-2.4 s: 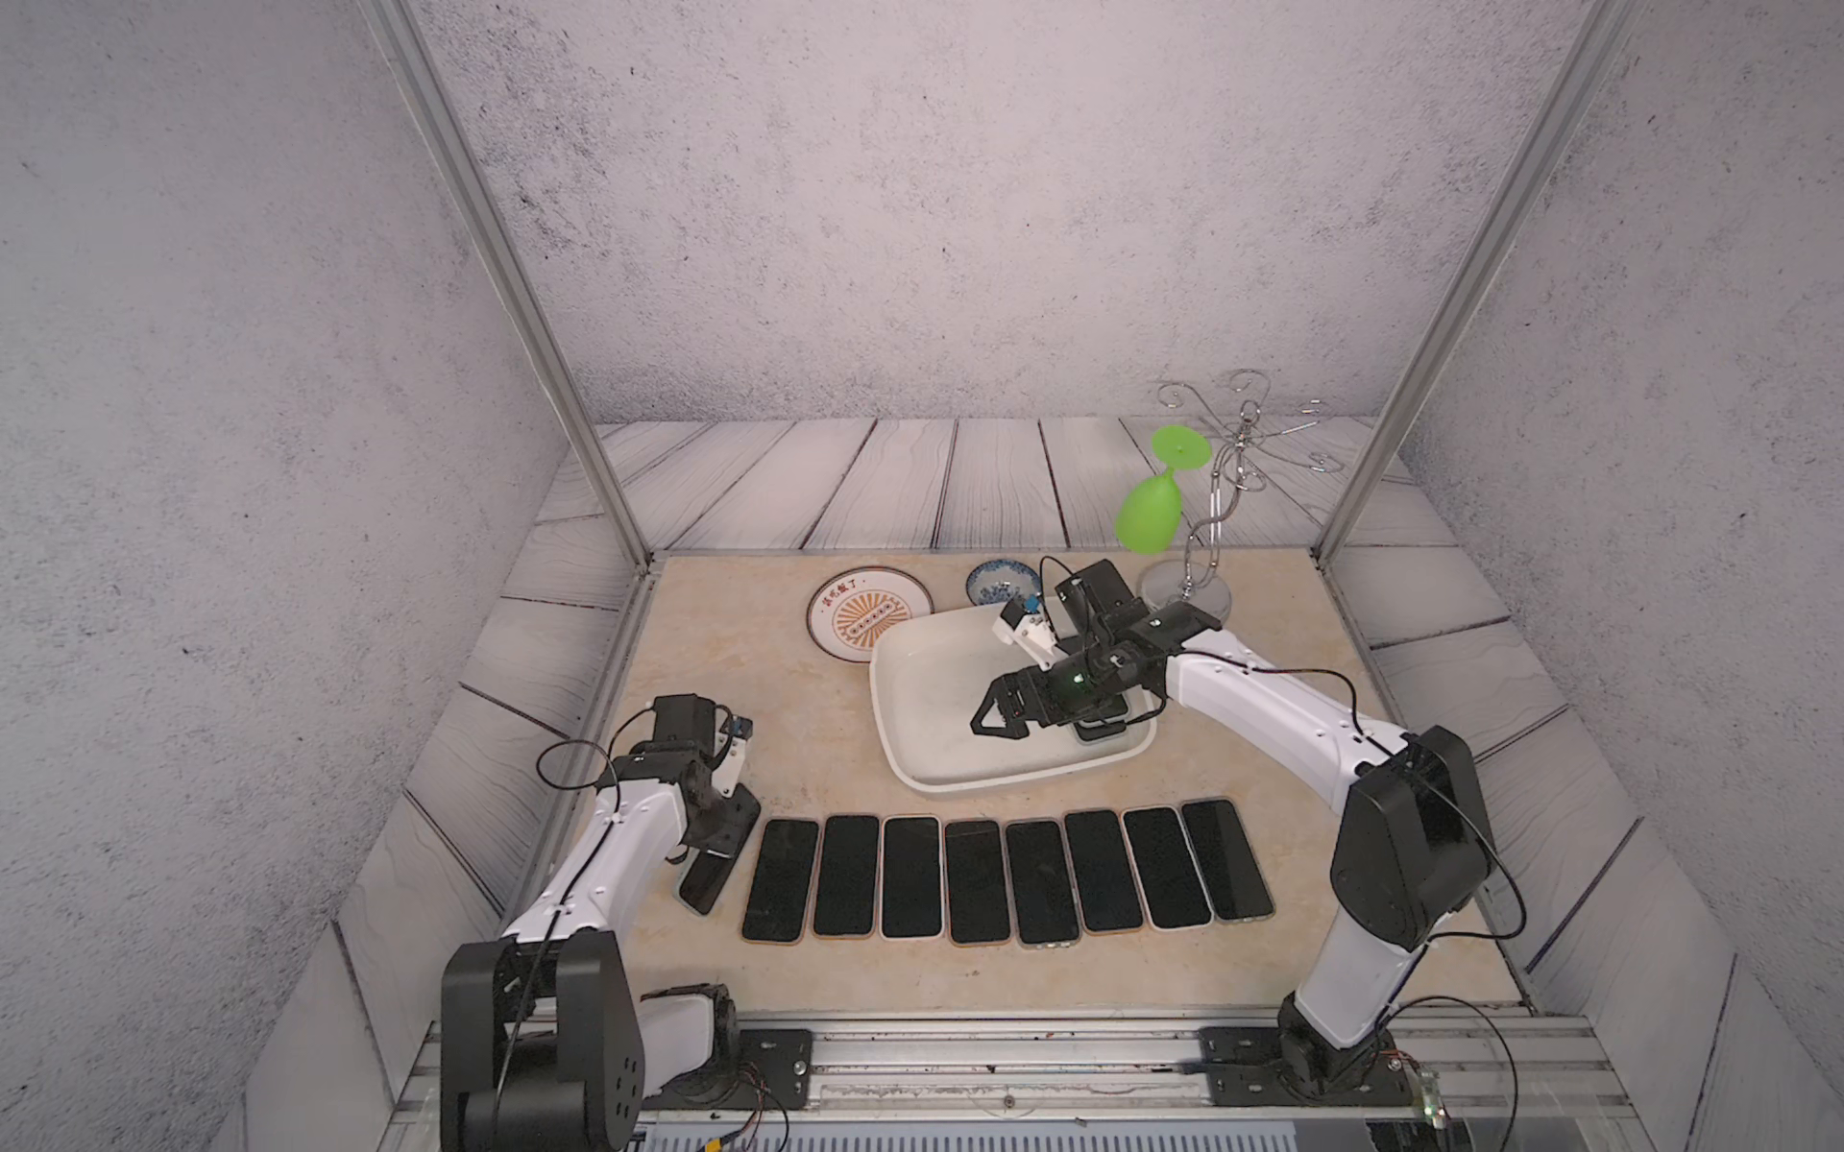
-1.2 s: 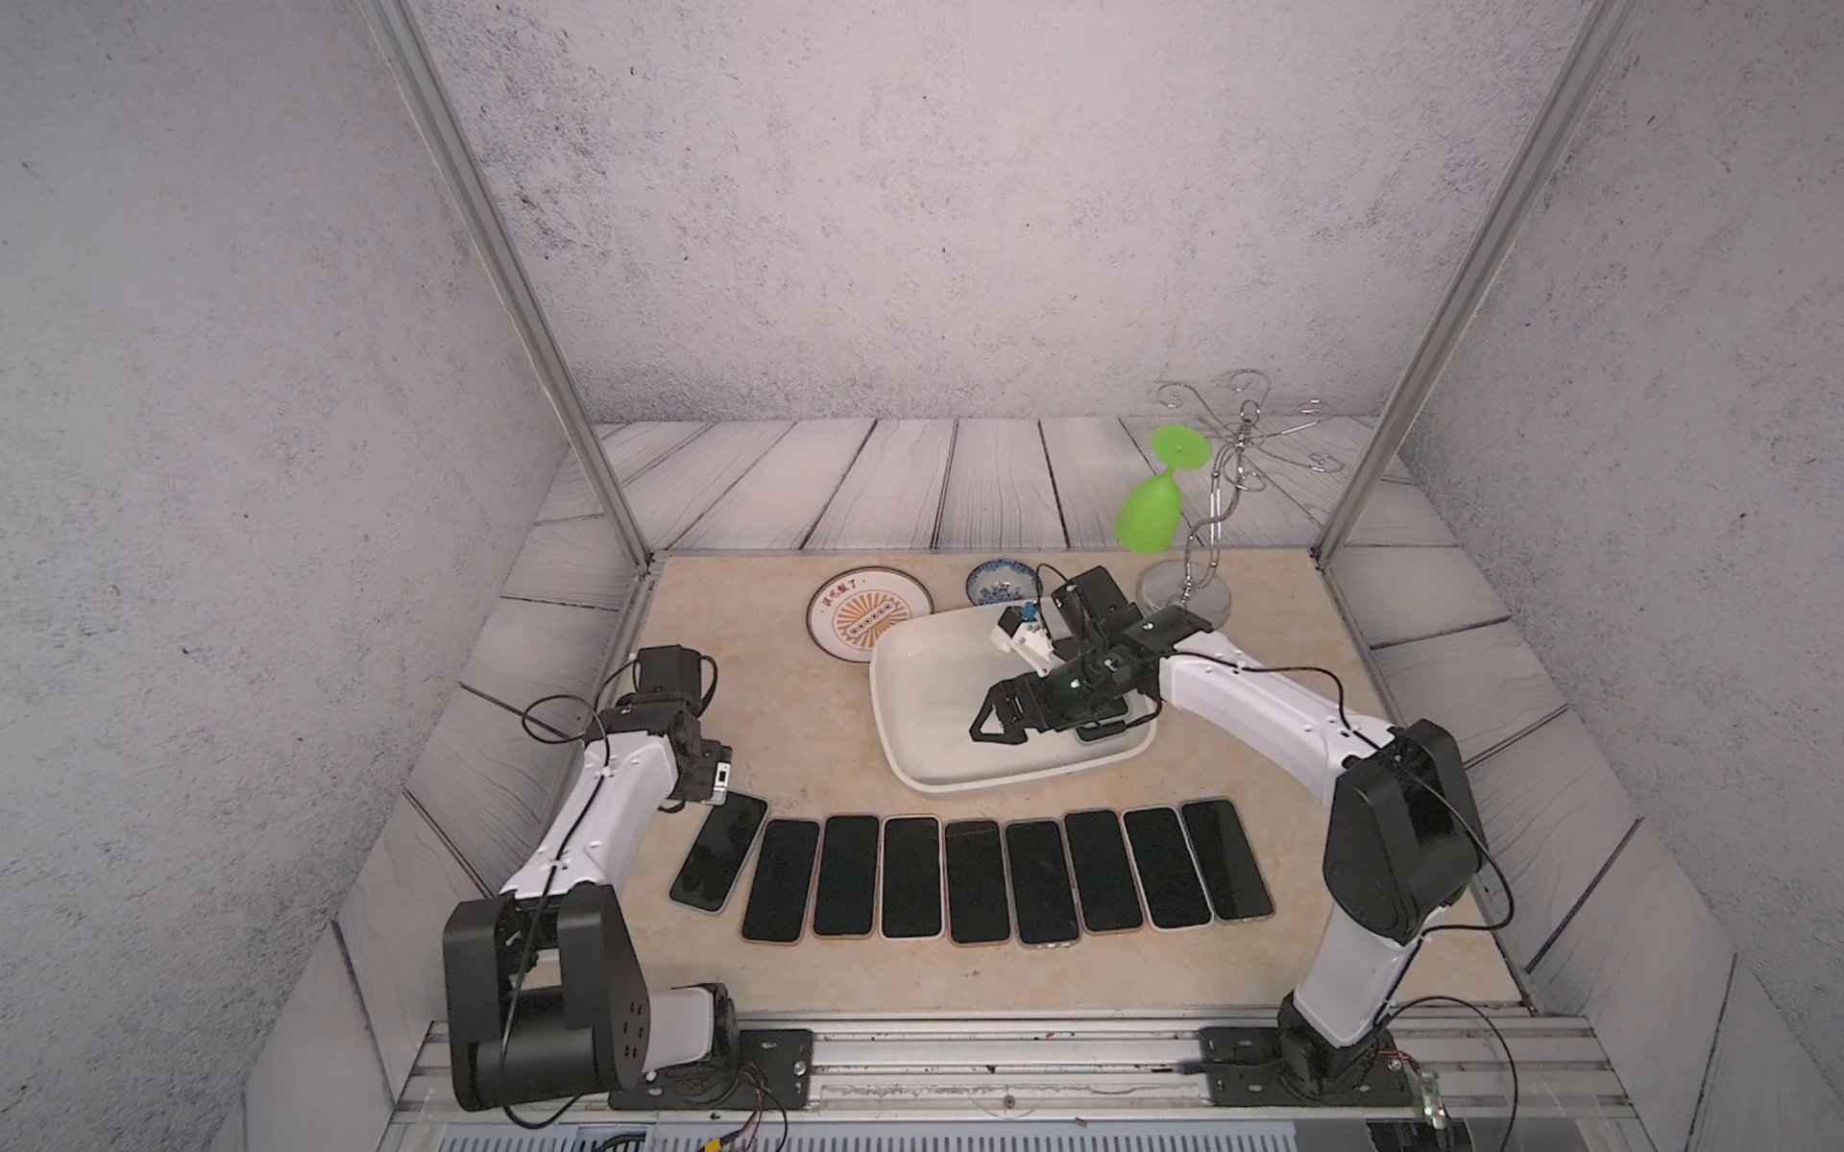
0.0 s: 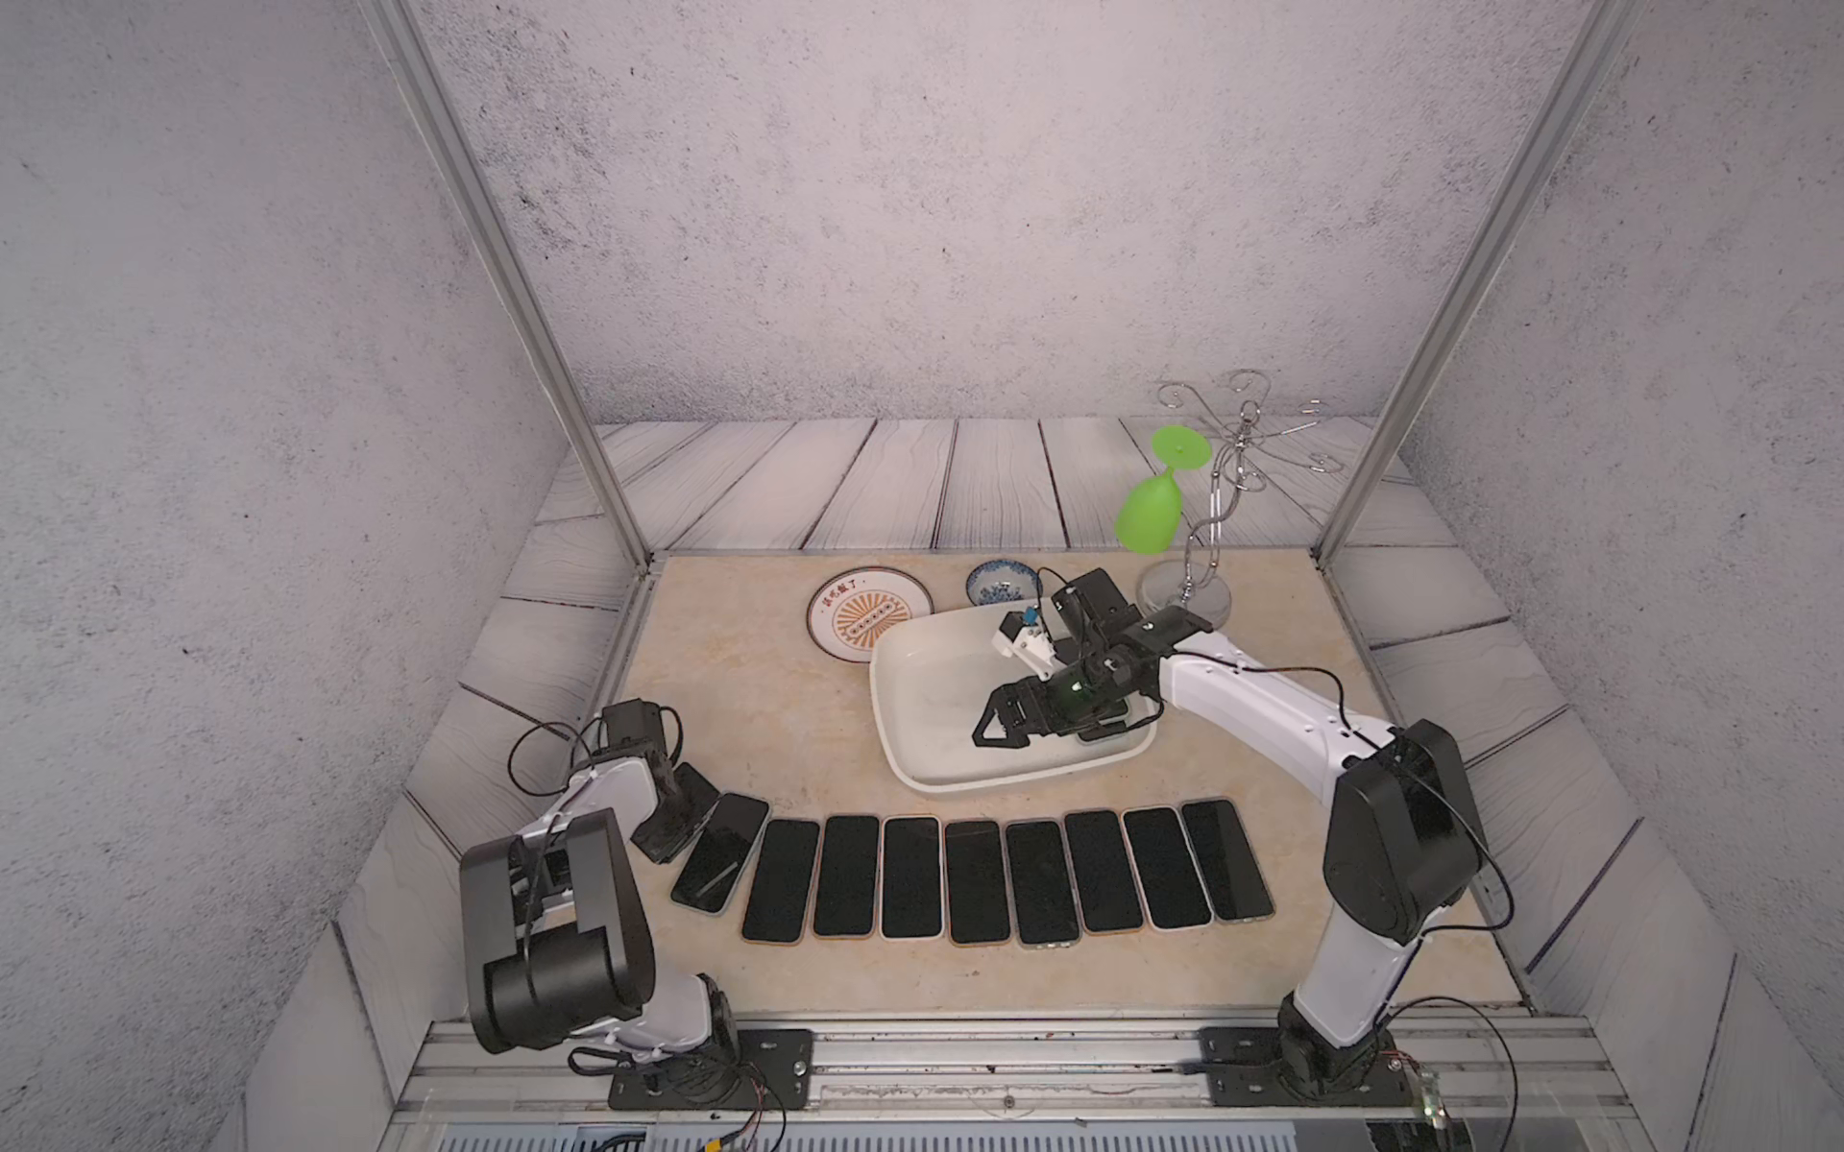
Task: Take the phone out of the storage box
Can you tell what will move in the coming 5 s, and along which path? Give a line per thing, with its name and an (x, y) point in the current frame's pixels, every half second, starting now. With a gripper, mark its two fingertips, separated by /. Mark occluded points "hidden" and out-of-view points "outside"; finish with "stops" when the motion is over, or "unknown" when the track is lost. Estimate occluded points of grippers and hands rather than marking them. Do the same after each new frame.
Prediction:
left gripper: (663, 858)/(709, 809) (691, 815)/(732, 782) (720, 772)/(755, 755) (800, 772)/(832, 755) (814, 775)/(847, 757) (813, 779)/(847, 761) (815, 784)/(848, 767) (815, 786)/(850, 769) (815, 783)/(850, 766) (815, 783)/(853, 766) (818, 798)/(850, 781)
right gripper: (974, 740)/(1017, 743) (1000, 710)/(1057, 703) (1026, 680)/(1098, 662) (1038, 692)/(1110, 674) (1042, 693)/(1115, 677) (1044, 691)/(1119, 677) (1050, 690)/(1124, 676) (1057, 685)/(1124, 674) (1069, 685)/(1126, 680) (1049, 668)/(1112, 660) (1038, 709)/(1098, 691)

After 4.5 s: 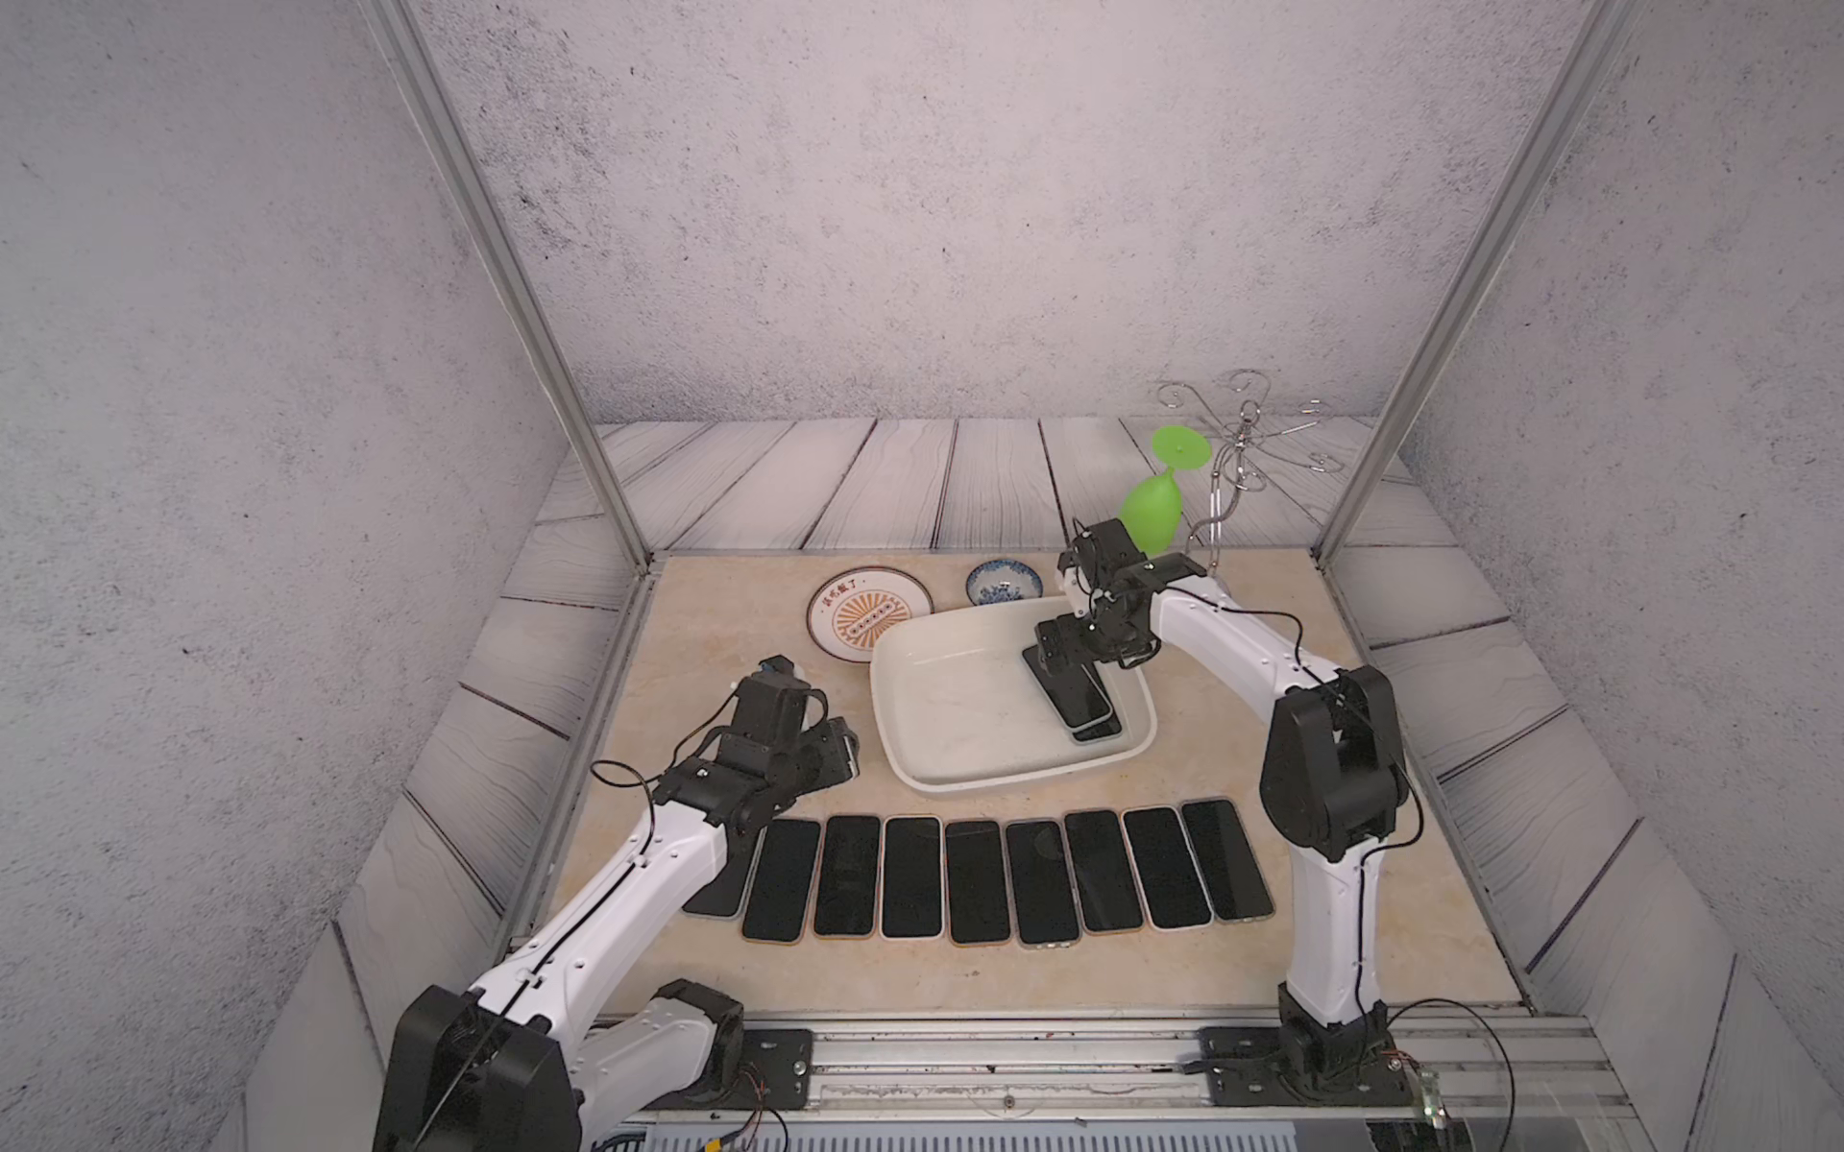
black smartphone: (1069, 685) (1069, 685) (1069, 685) (1068, 685) (1061, 681) (1054, 680) (1045, 680) (1038, 669) (1104, 644) (1180, 697) (1187, 725)
left gripper: (815, 783)/(853, 766) (818, 798)/(850, 781) (818, 804)/(850, 786) (843, 780)/(875, 762) (949, 694)/(983, 658) (998, 677)/(1022, 632) (1001, 688)/(1020, 653) (1010, 668)/(1023, 652) (921, 649)/(949, 601) (904, 664)/(936, 627) (905, 684)/(939, 657)
right gripper: (1049, 668)/(1112, 660) (1038, 709)/(1098, 691) (1043, 714)/(1103, 691) (1048, 708)/(1094, 691) (1038, 702)/(1084, 689) (1031, 698)/(1079, 687) (1025, 694)/(1072, 684) (1036, 665)/(1051, 659) (1087, 653)/(1096, 645) (1174, 702)/(1185, 688) (1186, 728)/(1197, 711)

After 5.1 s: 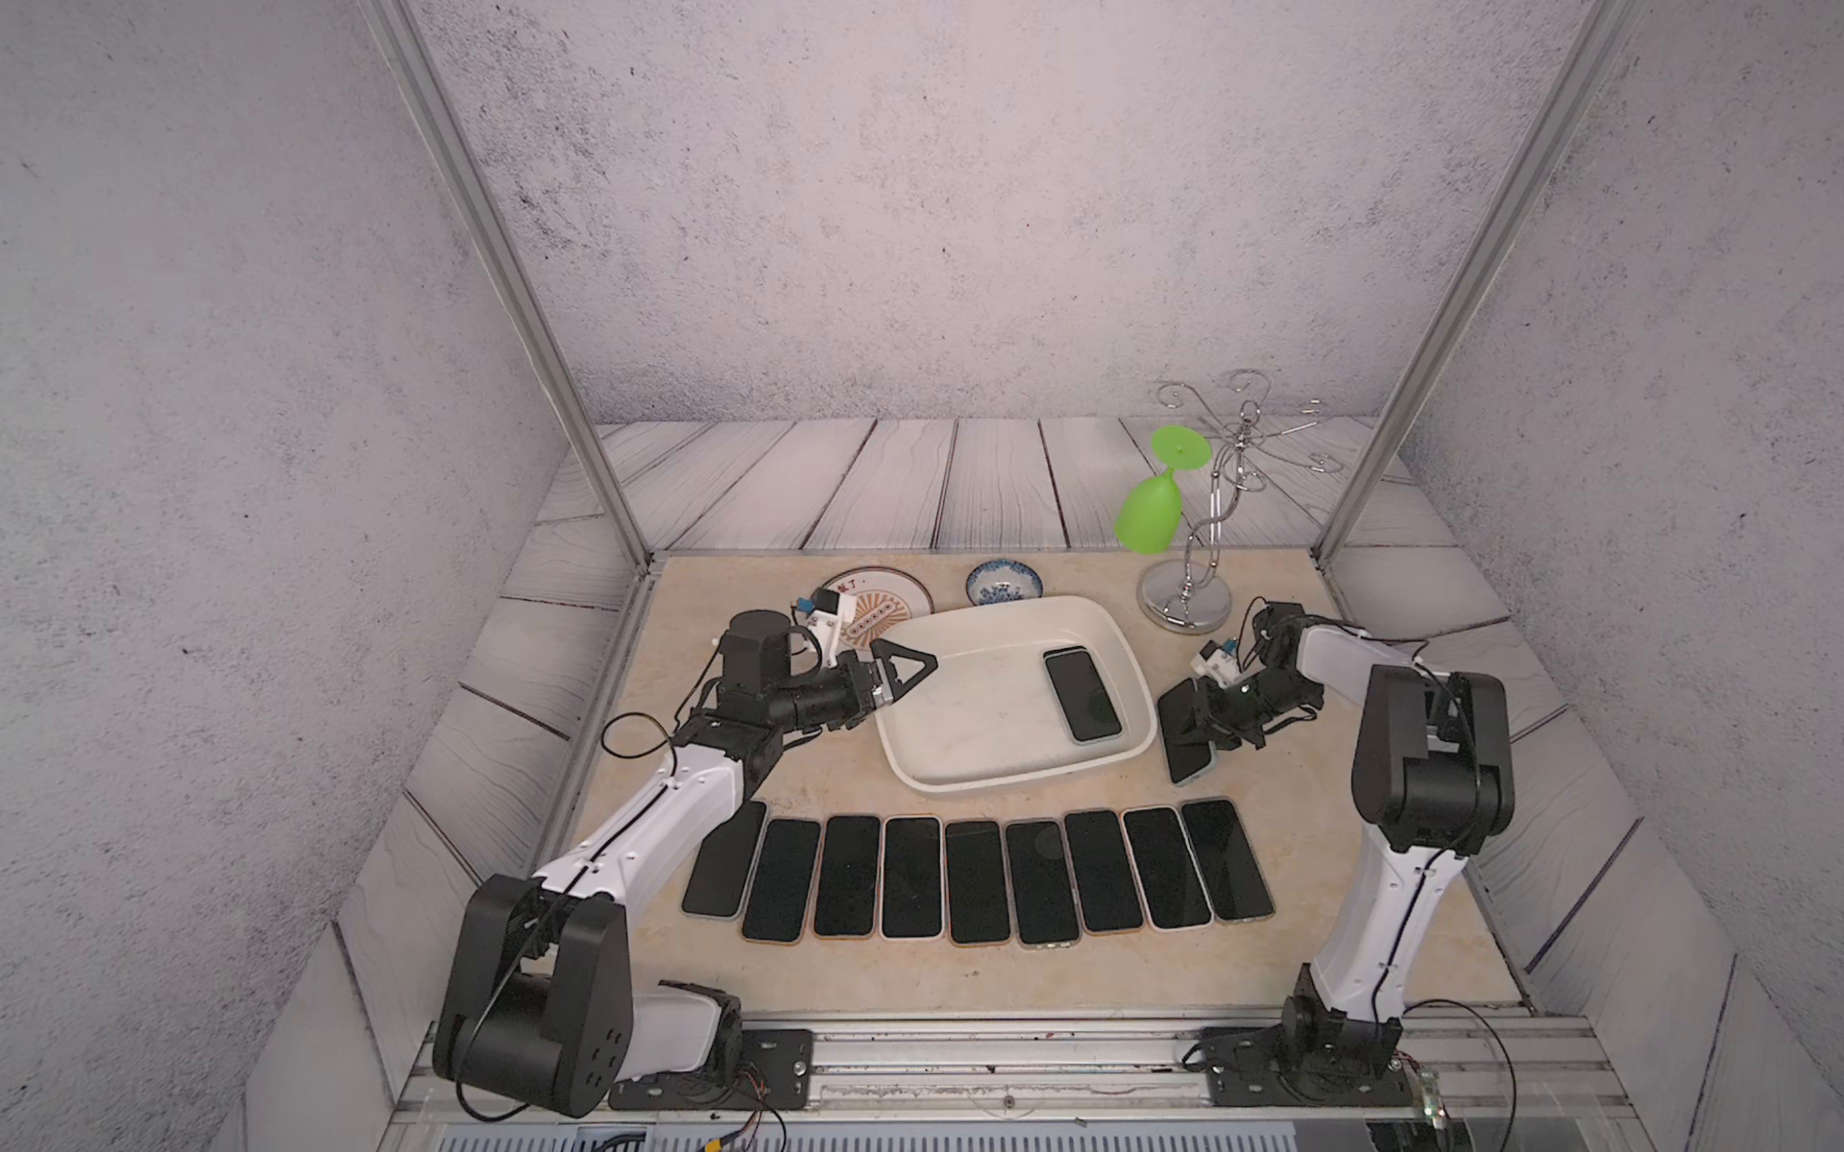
black smartphone: (1080, 691) (1080, 691) (1080, 691) (1080, 691) (1080, 691) (1080, 691) (1077, 679) (1073, 665) (1052, 665) (1040, 668) (1020, 685)
left gripper: (905, 688)/(939, 662) (902, 703)/(936, 674) (904, 707)/(938, 678) (912, 713)/(947, 685) (931, 702)/(958, 675) (916, 732)/(947, 704) (918, 720)/(948, 691) (923, 699)/(952, 671) (971, 654)/(1006, 619) (980, 671)/(1014, 631) (982, 665)/(1003, 642)
right gripper: (1184, 732)/(1196, 714) (1184, 739)/(1197, 720) (1198, 743)/(1201, 717) (1227, 728)/(1199, 702) (1076, 668)/(1119, 660) (1052, 689)/(1114, 676) (1049, 683)/(1110, 671) (1047, 670)/(1103, 661) (1023, 662)/(1078, 657) (1011, 665)/(1066, 660) (991, 665)/(1046, 660)

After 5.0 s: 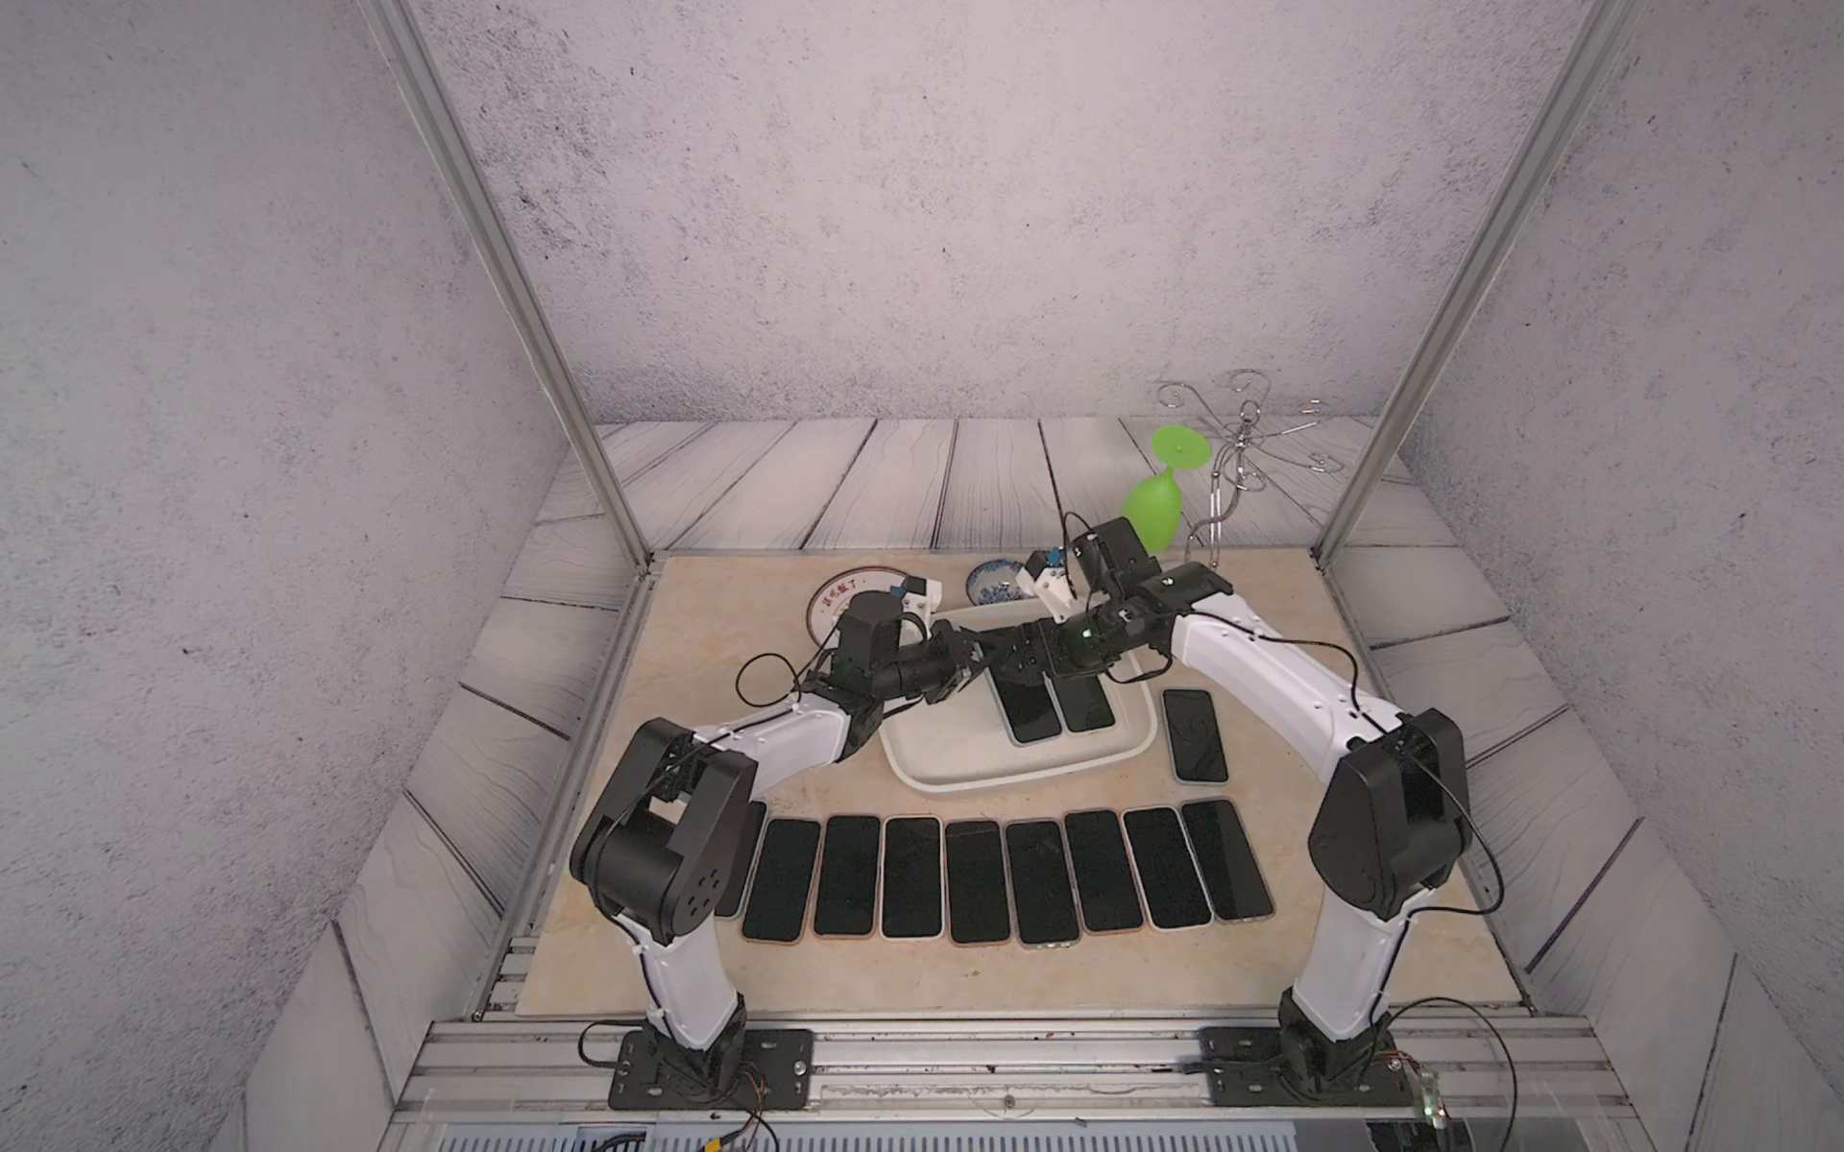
black smartphone: (1020, 685) (1000, 677) (1055, 654) (1239, 694) (1238, 726) stops
left gripper: (982, 665)/(1003, 642) (974, 648)/(982, 636) (902, 645)/(939, 596) (891, 655)/(925, 619) (893, 672)/(925, 640) (893, 677)/(925, 645) (891, 692)/(925, 658) (893, 703)/(925, 671) (891, 713)/(923, 683) stops
right gripper: (991, 665)/(1046, 660) (1000, 674)/(1014, 662) (1049, 662)/(1057, 654) (1234, 698)/(1248, 687) (1235, 726)/(1249, 714) (1236, 726)/(1245, 709) (1267, 728)/(1245, 698) (1095, 656)/(1128, 645) (1050, 688)/(1112, 670) (1043, 708)/(1106, 688) (1052, 708)/(1101, 691)

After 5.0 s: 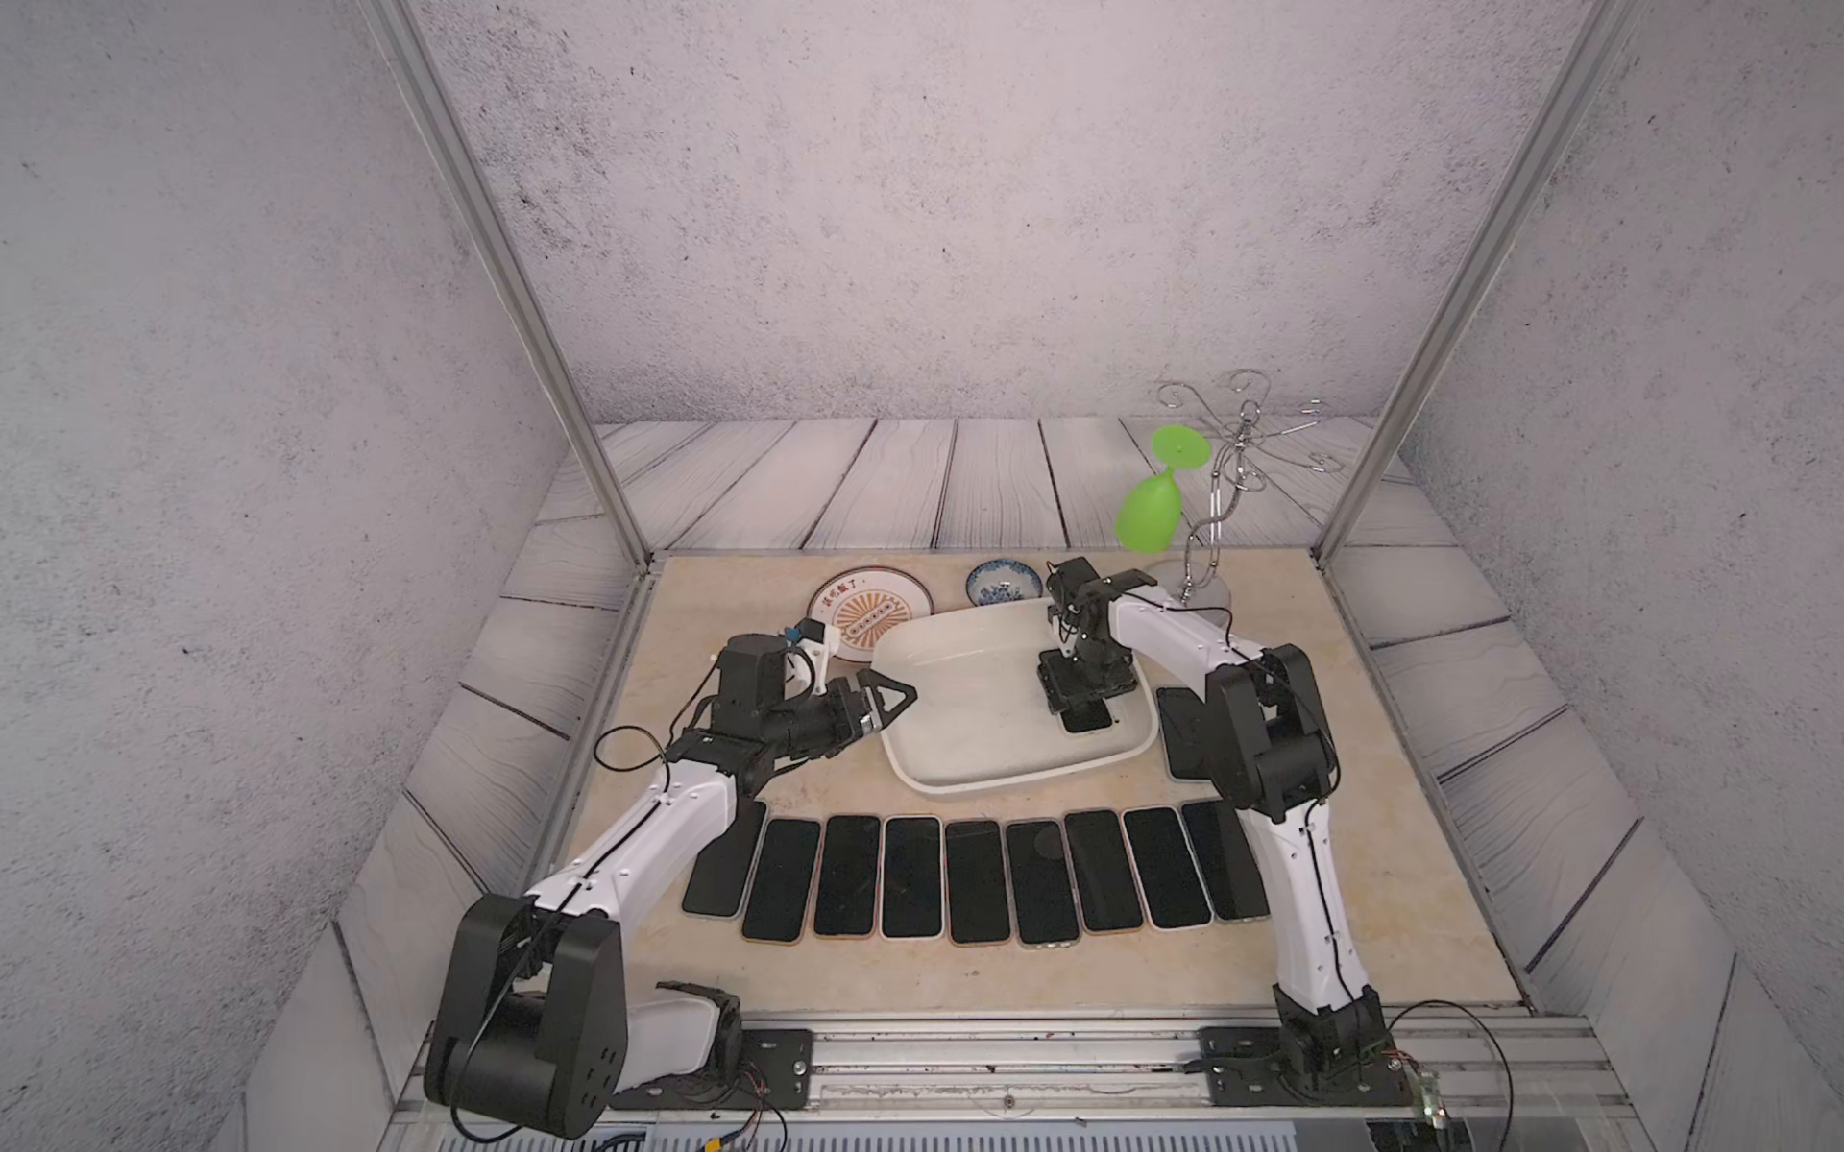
black smartphone: (1075, 688) (1055, 657) (1045, 645) (1027, 658) (1004, 664) (1000, 661) (1000, 656) (1000, 651) (1095, 700) (1190, 748) (1253, 803)
left gripper: (888, 720)/(919, 691) (913, 657)/(945, 611) (979, 646)/(1010, 598) (984, 660)/(1010, 624) (978, 662)/(990, 646) (974, 658)/(983, 646) (971, 653)/(980, 640) (968, 648)/(977, 634) (950, 660)/(965, 638) (933, 672)/(952, 642) (928, 693)/(951, 657)
right gripper: (1052, 708)/(1101, 691) (1034, 680)/(1083, 665) (1023, 670)/(1072, 659) (1013, 677)/(1060, 669) (1024, 662)/(1060, 673) (1020, 661)/(1048, 668) (1013, 663)/(1033, 661) (1006, 665)/(1017, 654) (1098, 711)/(1110, 699) (1190, 756)/(1203, 745) (1247, 808)/(1265, 801)

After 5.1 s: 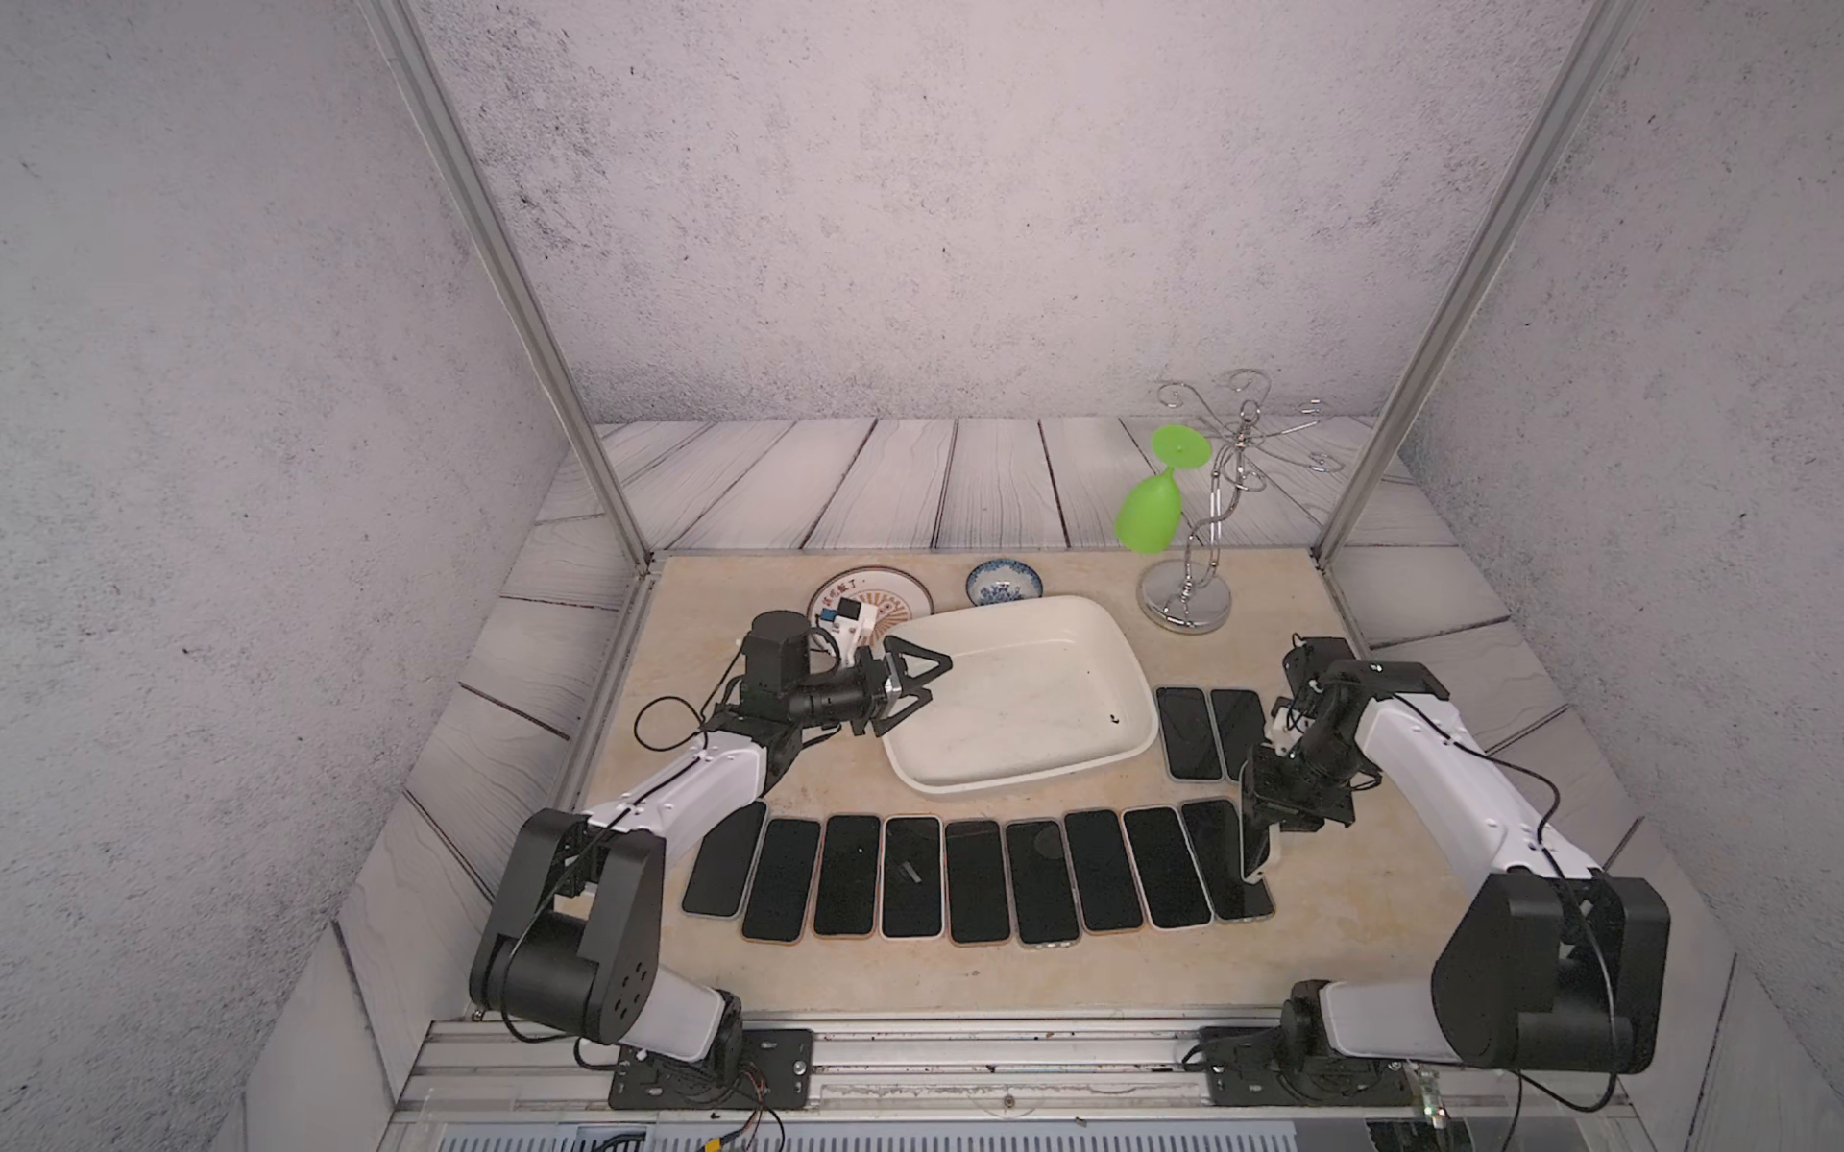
black smartphone: (1256, 815) (1288, 850) (1285, 855) (1298, 863) (1309, 866) (1314, 869) (1317, 876) (1313, 874) (1304, 864) (1291, 850) (1285, 844)
right gripper: (1248, 821)/(1268, 815) (1279, 847)/(1299, 847) (1276, 852)/(1297, 852) (1283, 842)/(1332, 869) (1285, 821)/(1345, 857) (1285, 802)/(1350, 835) (1299, 781)/(1361, 822) (1307, 829)/(1354, 875) (1301, 829)/(1340, 873) (1286, 801)/(1324, 844) (1288, 731)/(1313, 765)

